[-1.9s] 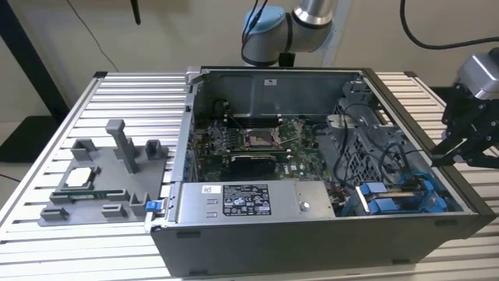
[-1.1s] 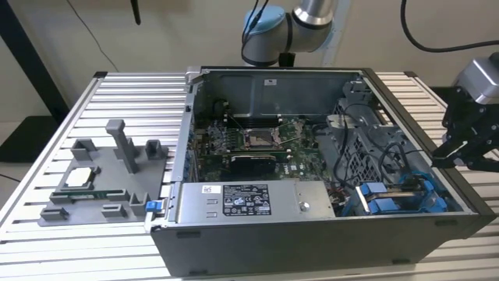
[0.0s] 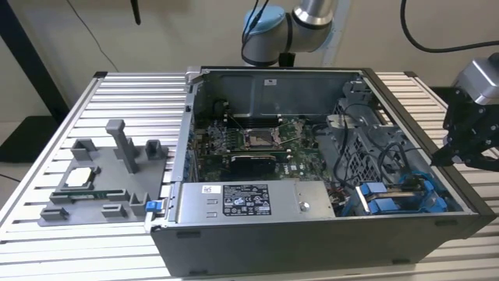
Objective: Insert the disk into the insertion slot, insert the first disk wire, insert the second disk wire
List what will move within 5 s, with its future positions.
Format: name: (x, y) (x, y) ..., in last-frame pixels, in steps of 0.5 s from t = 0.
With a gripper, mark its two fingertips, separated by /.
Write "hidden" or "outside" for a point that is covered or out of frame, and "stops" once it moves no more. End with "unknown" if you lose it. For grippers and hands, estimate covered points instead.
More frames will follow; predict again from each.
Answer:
thin black disk wire: (402, 153) (400, 150) (394, 145) (387, 142) (380, 140) (374, 139) (370, 139) (369, 141) (369, 143) (370, 146) (371, 149)
gripper: (441, 160)/(441, 160) (440, 156)/(440, 156) (433, 150)/(433, 150) (425, 147)/(425, 147) (416, 145)/(416, 145) (404, 146)/(404, 146) (401, 148)/(401, 148) (399, 151)/(399, 151) (401, 159)/(401, 159) (405, 169)/(405, 169) (403, 173)/(403, 173)

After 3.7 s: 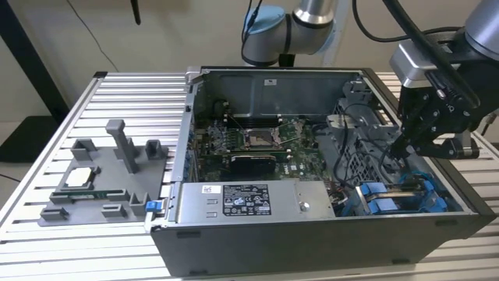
thin black disk wire: (368, 141) (369, 144) (370, 148) (372, 151) (373, 154) stops
gripper: (399, 153)/(399, 153) (404, 165)/(404, 165) (404, 171)/(404, 171) (402, 174)/(402, 174) (403, 177)/(403, 177) stops

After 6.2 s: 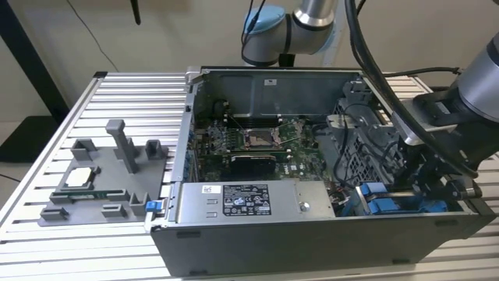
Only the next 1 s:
gripper: (394, 153)/(423, 204) (400, 145)/(431, 196) (404, 139)/(436, 191)

